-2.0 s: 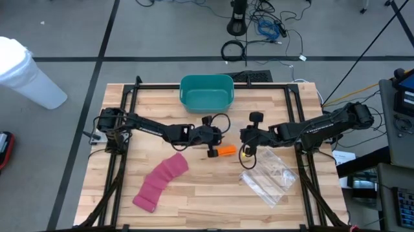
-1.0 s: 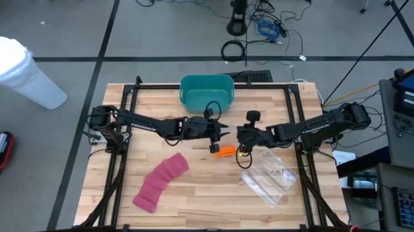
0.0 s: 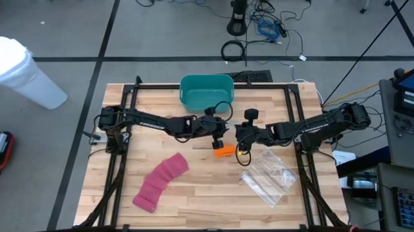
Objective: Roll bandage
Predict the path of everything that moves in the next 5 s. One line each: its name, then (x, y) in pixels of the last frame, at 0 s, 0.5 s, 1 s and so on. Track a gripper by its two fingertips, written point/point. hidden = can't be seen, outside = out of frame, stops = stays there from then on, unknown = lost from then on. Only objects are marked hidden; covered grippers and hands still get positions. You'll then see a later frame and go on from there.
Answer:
orange rolled bandage: (224, 151) (224, 151) (224, 151) (225, 151) (225, 151) (225, 151) (226, 151) (230, 147) (236, 140) stops
robot's left gripper: (227, 123)/(228, 128) (223, 123)/(224, 127) (224, 129)/(224, 129) (222, 132)/(222, 132) (224, 134)/(224, 134) (223, 135)/(223, 135) (222, 133)/(222, 133) (220, 130)/(220, 130) (224, 132)/(224, 132) (225, 133)/(225, 133) (229, 135)/(229, 135)
robot's right gripper: (235, 125)/(235, 125) (235, 125)/(235, 125) (235, 129)/(235, 128) (234, 132)/(236, 126) (233, 155)/(233, 147) (229, 157)/(227, 144) (227, 156)/(227, 151) (233, 148)/(234, 145) (235, 145)/(237, 143) (238, 143)/(240, 141) (240, 144)/(242, 142)

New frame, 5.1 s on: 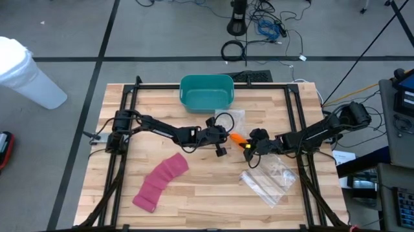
orange rolled bandage: (239, 140) (241, 133) (237, 135) (235, 136) (235, 136) (234, 142) (237, 149) (238, 160) (234, 141) stops
clear zip bag: (231, 124) (228, 122) (228, 124) (228, 127) (228, 128) (231, 135) (234, 143) (236, 155) (233, 140) stops
robot's left gripper: (229, 135)/(229, 135) (232, 138)/(232, 138) (232, 138)/(232, 138) (233, 141)/(233, 141) (233, 141)/(233, 141) (232, 143)/(232, 143) (232, 145)/(232, 145) (233, 155)/(233, 155) (228, 140)/(228, 140) (226, 140)/(226, 140) (225, 134)/(225, 135)
robot's right gripper: (240, 144)/(242, 142) (242, 137)/(244, 135) (239, 136)/(240, 135) (237, 145)/(240, 143) (237, 140)/(240, 137) (234, 149)/(238, 146) (242, 145)/(245, 138) (246, 140)/(247, 130) (248, 147)/(247, 137) (248, 151)/(247, 140) (242, 146)/(242, 135)

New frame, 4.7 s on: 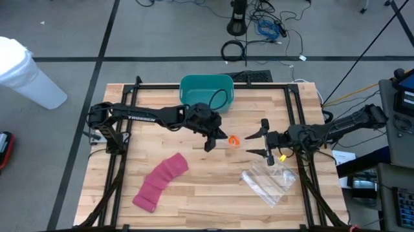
orange rolled bandage: (234, 140) (232, 138) (233, 138) (232, 138) (232, 138) (231, 139) (232, 128) (234, 131) (233, 129) (230, 130) (224, 136)
clear zip bag: (233, 140) (232, 137) (232, 137) (231, 137) (230, 137) (228, 137) (228, 126) (229, 128) (228, 128) (227, 128) (224, 134)
robot's left gripper: (227, 137)/(227, 137) (225, 134)/(225, 134) (225, 134)/(225, 134) (229, 130)/(229, 130) (227, 132)/(227, 137) (219, 123)/(220, 131) (210, 120)/(211, 128) (214, 117)/(215, 125) (218, 119)/(218, 125) (216, 123)/(216, 123) (212, 128)/(212, 128)
robot's right gripper: (246, 150)/(245, 139) (240, 142)/(241, 132) (239, 139)/(239, 135) (238, 138)/(238, 138) (237, 136)/(237, 136) (237, 134)/(237, 134) (239, 126)/(239, 126) (241, 126)/(241, 126) (241, 126)/(241, 126) (242, 130)/(242, 130) (243, 143)/(243, 137)

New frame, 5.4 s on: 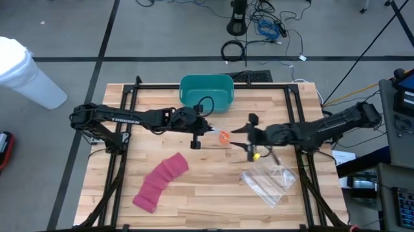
orange rolled bandage: (224, 137) (222, 137) (222, 135) (223, 135) (223, 136) (224, 137) (223, 139) (220, 142) (218, 144) (219, 143) (214, 140)
clear zip bag: (224, 135) (223, 135) (223, 133) (223, 133) (223, 135) (223, 136) (222, 138) (220, 140) (219, 142) (218, 141) (215, 138)
robot's right gripper: (231, 142)/(231, 133) (213, 133)/(214, 124) (212, 130)/(212, 128) (211, 129)/(211, 129) (216, 128)/(216, 127) (230, 131)/(230, 131) (241, 133)/(241, 133) (245, 134)/(245, 133) (228, 138)/(229, 132) (219, 140)/(220, 132) (221, 136)/(221, 136)

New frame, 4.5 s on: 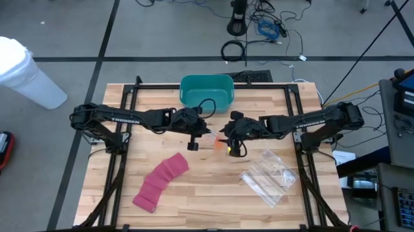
orange rolled bandage: (219, 143) (214, 140) (218, 135) (224, 130) (227, 127) (223, 114) (208, 94) (206, 92) (208, 97) (211, 100) (212, 99)
clear zip bag: (218, 141) (215, 138) (218, 133) (223, 128) (225, 124) (221, 111) (208, 90) (207, 89) (209, 94) (211, 97) (212, 97)
robot's left gripper: (210, 131)/(210, 131) (213, 131)/(213, 131) (209, 126)/(209, 131) (210, 126)/(210, 131) (211, 126)/(211, 127) (208, 116)/(208, 117) (186, 101)/(186, 103) (179, 101)/(180, 102) (179, 101)/(180, 102) (180, 101)/(180, 102) (185, 100)/(186, 101)
robot's right gripper: (219, 140)/(220, 132) (221, 136)/(221, 136) (228, 129)/(228, 129) (234, 123)/(234, 123) (235, 120)/(235, 120) (234, 108)/(234, 108) (217, 90)/(217, 90) (211, 91)/(211, 91) (210, 95)/(210, 95) (210, 94)/(212, 93) (225, 91)/(226, 89)

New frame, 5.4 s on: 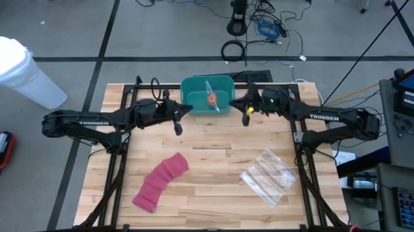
robot's left gripper: (193, 105)/(193, 107) (200, 111)/(201, 112) (203, 113)/(203, 114) (195, 122)/(195, 123) (194, 122)/(195, 123) (196, 123)/(197, 125) (196, 129)/(196, 130) stops
robot's right gripper: (229, 103)/(229, 102) (233, 113)/(233, 113) (226, 113)/(226, 113) (218, 107)/(218, 106) (212, 107)/(217, 100) (211, 108)/(215, 102) (212, 112)/(215, 106) (212, 117)/(215, 111) (211, 101)/(215, 95) (213, 101)/(217, 96) (213, 101)/(215, 99)

